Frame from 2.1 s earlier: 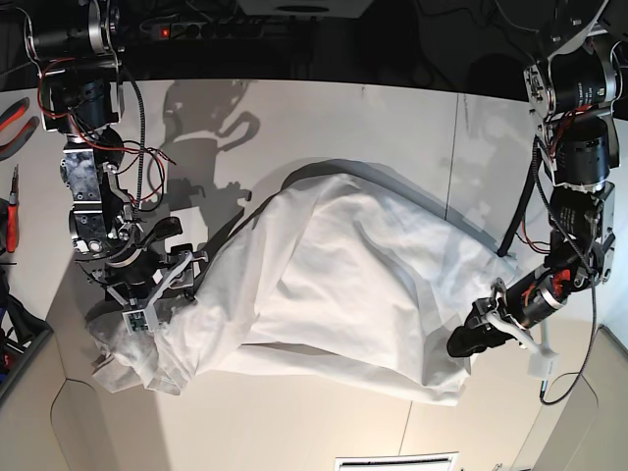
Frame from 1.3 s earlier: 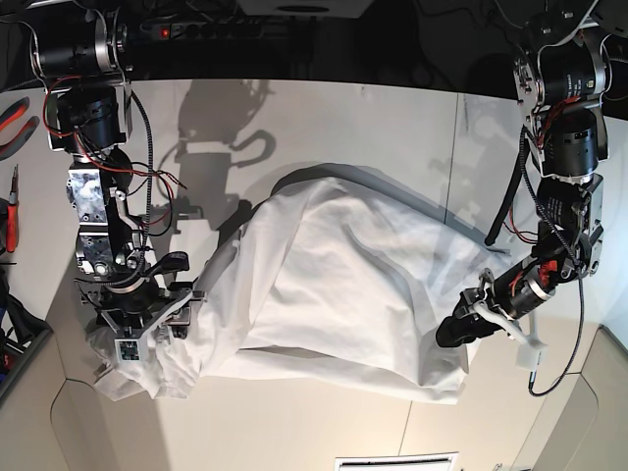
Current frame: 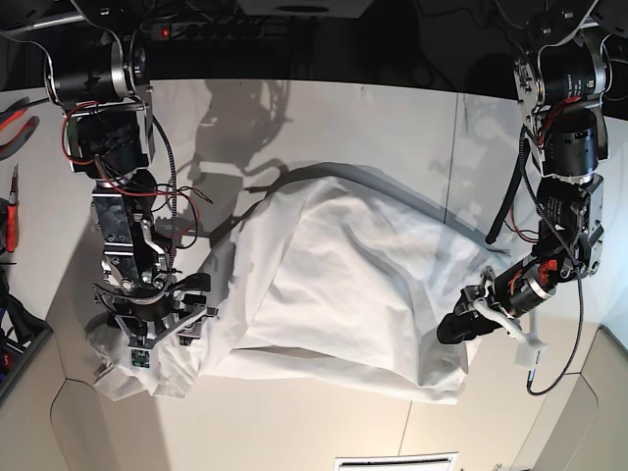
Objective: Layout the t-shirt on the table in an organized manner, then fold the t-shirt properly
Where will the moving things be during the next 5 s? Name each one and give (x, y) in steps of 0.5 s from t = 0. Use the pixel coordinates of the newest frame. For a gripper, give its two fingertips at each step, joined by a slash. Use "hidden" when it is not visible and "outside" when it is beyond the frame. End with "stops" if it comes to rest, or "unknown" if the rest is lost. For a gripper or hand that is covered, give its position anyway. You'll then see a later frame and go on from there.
white t-shirt: (318, 295) (319, 297) (320, 299) (324, 295) (330, 282) (334, 274) (339, 267) (354, 279) (369, 291) stops
robot's left gripper: (453, 328)/(439, 329) (453, 327)/(439, 329) (478, 323)/(464, 323) (468, 261)/(453, 261) (466, 250)/(452, 250) (439, 325)/(428, 324) (289, 300)/(279, 288) (280, 269)/(271, 259) (363, 293)/(352, 285) (367, 296)/(356, 288) (358, 295)/(348, 288)
robot's right gripper: (179, 342)/(143, 337) (190, 342)/(187, 342) (191, 364)/(189, 363) (223, 367)/(221, 368) (219, 329)/(216, 330) (210, 267)/(208, 267) (220, 252)/(217, 252) (224, 251)/(222, 251) (200, 248)/(198, 248) (274, 238)/(273, 238) (212, 258)/(210, 259)

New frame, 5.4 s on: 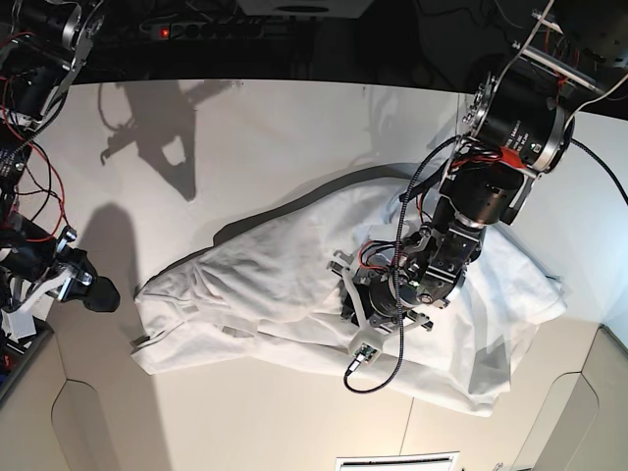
white t-shirt: (375, 292) (375, 292) (375, 292) (374, 291) (371, 286) (363, 256) (361, 247) (360, 244) (359, 242) (358, 246) (357, 249)
robot's left gripper: (356, 298)/(346, 290) (361, 334)/(349, 327) (345, 343)/(325, 332) (362, 342)/(342, 330) (363, 340)/(344, 329) (385, 319)/(365, 309) (383, 322)/(364, 312) stops
robot's right gripper: (113, 304)/(113, 304) (195, 258)/(195, 258) (329, 215)/(314, 223) (289, 325)/(270, 334) (277, 255)/(276, 255) (289, 199)/(288, 199) (305, 176)/(278, 193) (149, 221)/(129, 222) (162, 249)/(162, 249) (161, 373)/(160, 373) (191, 402)/(190, 402)

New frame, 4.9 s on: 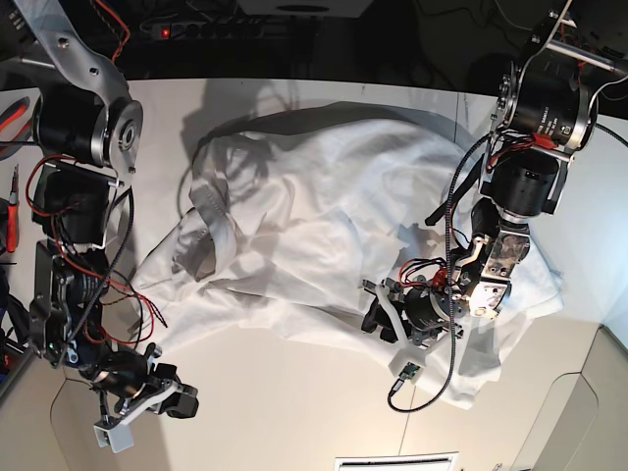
white t-shirt: (357, 249) (357, 249) (356, 250) (352, 253) (344, 255) (344, 250) stops
robot's left gripper: (382, 326)/(363, 315) (382, 327)/(362, 316) (376, 309)/(375, 308) (390, 282)/(389, 281) (411, 291)/(410, 291) (424, 294)/(423, 293) (424, 296)/(423, 295) (424, 296)/(423, 296) (424, 296)/(423, 296) (423, 302)/(422, 301) (460, 367)/(459, 367)
robot's right gripper: (186, 409)/(186, 409) (266, 295)/(266, 295) (297, 251)/(297, 252) (191, 257)/(191, 257) (140, 229)/(140, 228) (163, 183)/(163, 183) (173, 244)/(173, 244) (208, 252)/(208, 252) (135, 240)/(135, 240) (120, 259)/(120, 259) (188, 277)/(188, 277)

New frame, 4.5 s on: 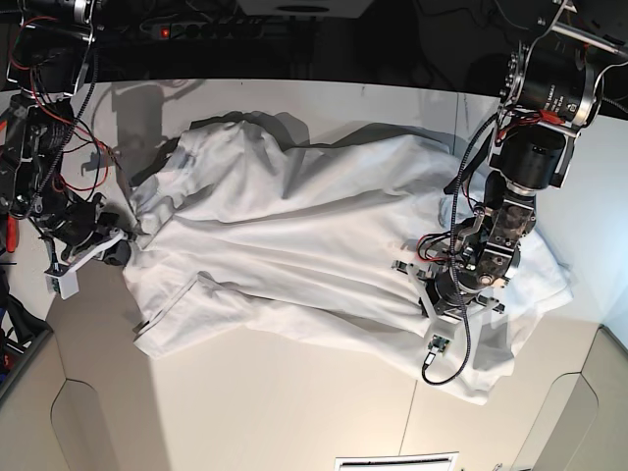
white t-shirt: (342, 250) (342, 250) (342, 250) (338, 253) (302, 266) (286, 270) (273, 274) (273, 273) (274, 272) (277, 267) (279, 266)
robot's left gripper: (423, 302)/(422, 301) (460, 367)/(459, 367) (543, 345)/(524, 341) (536, 293)/(518, 288) (524, 291)/(507, 286) (494, 292)/(473, 285) (458, 282)/(436, 274) (458, 282)/(455, 281) (467, 280)/(465, 279) (500, 288)/(498, 288) (503, 288)/(493, 286)
robot's right gripper: (120, 259)/(120, 259) (188, 277)/(188, 277) (288, 239)/(288, 240) (269, 219)/(269, 219) (211, 228)/(211, 228) (172, 251)/(171, 251) (174, 251)/(174, 251) (170, 251)/(170, 251) stops

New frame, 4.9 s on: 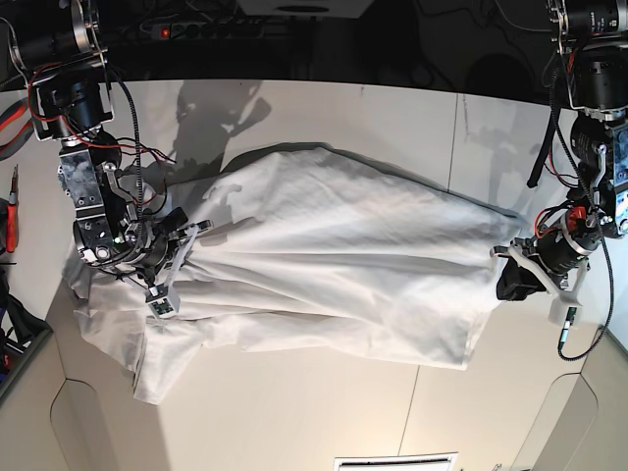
white t-shirt: (279, 266) (279, 266) (278, 266) (277, 266) (277, 264) (276, 261) (276, 258) (276, 257) (276, 256) (276, 255) (280, 249)
robot's left gripper: (503, 288)/(493, 286) (504, 283)/(485, 277) (486, 280)/(482, 279) (486, 296)/(484, 296) (534, 281)/(532, 281) (536, 278)/(534, 278) (517, 269)/(510, 270) (492, 261)/(491, 260) (510, 274)/(510, 274) (514, 253)/(513, 253) (513, 241)/(512, 241)
robot's right gripper: (166, 250)/(166, 250) (167, 250)/(166, 250) (166, 250)/(166, 250) (165, 250)/(165, 250) (167, 250)/(167, 250) (168, 250)/(168, 250) (165, 250)/(165, 250) (164, 250)/(164, 250) (163, 249)/(163, 249) (164, 252)/(164, 252) (167, 302)/(167, 302)

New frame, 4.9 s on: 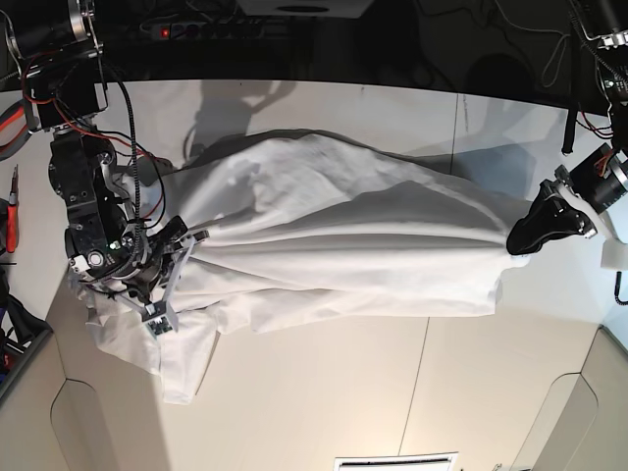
white t-shirt: (278, 249) (285, 247) (289, 246) (291, 246) (299, 246) (347, 258) (388, 268) (375, 264) (342, 251) (365, 252) (389, 255)
robot's left gripper: (513, 241)/(512, 241) (507, 205)/(507, 205) (520, 185)/(504, 182) (533, 192)/(515, 189) (526, 194)/(510, 192) (521, 192)/(504, 190) (520, 192)/(503, 190) (533, 233)/(521, 232) (421, 256)/(421, 255) (407, 189)/(406, 189) (403, 179)/(403, 179)
robot's right gripper: (164, 280)/(164, 280) (163, 242)/(163, 242) (128, 183)/(114, 187) (126, 205)/(125, 205) (137, 266)/(135, 267) (261, 341)/(260, 342) (276, 390)/(275, 392) (202, 302)/(201, 303) (193, 244)/(191, 245) (264, 312)/(262, 314) (327, 386)/(326, 387)

